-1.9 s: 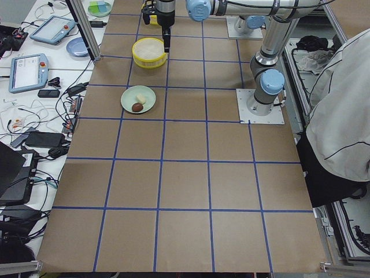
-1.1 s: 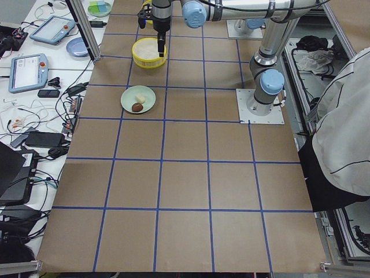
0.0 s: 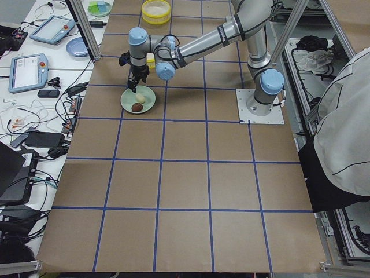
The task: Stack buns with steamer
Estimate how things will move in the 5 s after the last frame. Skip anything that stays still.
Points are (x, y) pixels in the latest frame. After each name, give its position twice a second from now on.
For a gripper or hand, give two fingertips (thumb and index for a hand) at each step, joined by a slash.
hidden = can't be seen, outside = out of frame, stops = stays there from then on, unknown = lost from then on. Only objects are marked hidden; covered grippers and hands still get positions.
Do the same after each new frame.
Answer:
white bun: (140, 98) (140, 98) (140, 98) (139, 77) (138, 53) hidden hidden hidden (149, 55) hidden hidden
yellow steamer tier: (156, 12) (156, 12) (156, 12) (156, 12) (157, 11) (158, 10) (158, 8) (158, 6) stops
robot's left gripper: (135, 92)/(144, 83) (135, 101)/(144, 93) (137, 98)/(139, 97) (133, 73)/(133, 72) (140, 49)/(140, 48) (148, 50)/(148, 48) (149, 54)/(147, 41) (148, 52)/(145, 38) (139, 57)/(137, 43) (130, 76)/(131, 63) (130, 95)/(131, 82)
robot's right gripper: outside outside outside (156, 2)/outside (157, 6)/(157, 0) (157, 4)/(157, 4) (157, 0)/outside outside stops

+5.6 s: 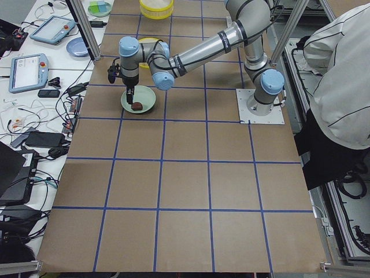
brown bun: (136, 106) (136, 106) (136, 106) (136, 106) (135, 100) (133, 94) (132, 86) (132, 77) (133, 69) (134, 60) (135, 51)
yellow steamer tier: (157, 6) (156, 8) (156, 10) (156, 11) (154, 18) (152, 25) (150, 33) (150, 39) (150, 41) (149, 42) (149, 44)
person's hand: outside outside outside (336, 169)/(339, 178) (334, 169)/(338, 178) (332, 170)/(336, 179) (331, 171)/(335, 180) outside outside outside (319, 156)/(317, 160)
robot's left gripper: (131, 109)/(132, 96) (131, 112)/(131, 99) (133, 109)/(131, 95) (136, 111)/(134, 99) (137, 110)/(137, 104) (134, 102)/(134, 99) (132, 87)/(132, 85) (132, 81)/(132, 79) (133, 69)/(133, 67) (134, 61)/(134, 59) (134, 54)/(134, 53)
robot's right gripper: outside outside (158, 0)/outside (158, 1)/(159, 0) (159, 4)/(159, 3) (158, 14)/(158, 14) (154, 25)/(154, 24) (154, 32)/(155, 32) stops

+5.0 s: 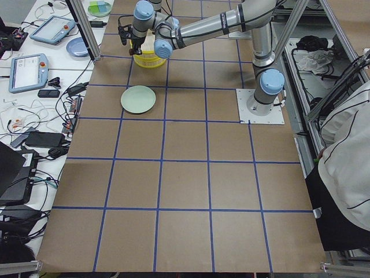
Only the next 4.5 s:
brown bun: (135, 51) (135, 46) (138, 41) (141, 38) (141, 42) stops
person's hand: (319, 156)/(317, 160) (328, 175)/(326, 179) (336, 183)/(335, 187) (342, 188)/(341, 192) (338, 182)/(338, 186) (336, 179)/(336, 183) (335, 177)/(334, 181) (333, 175)/(332, 179) (331, 173)/(329, 177) (329, 171)/(327, 175)
robot's left gripper: (134, 54)/(134, 53) (133, 49)/(133, 48) (137, 45)/(136, 43) (142, 40)/(141, 38) (148, 43)/(143, 34) (142, 46)/(139, 32) (142, 57)/(142, 44) (156, 54)/(156, 42) (162, 51)/(162, 40) (162, 52)/(162, 40)
robot's right gripper: (154, 35)/(155, 34) (155, 35)/(155, 35) (155, 36)/(157, 33) (157, 22)/(160, 14) (168, 0)/outside outside stops

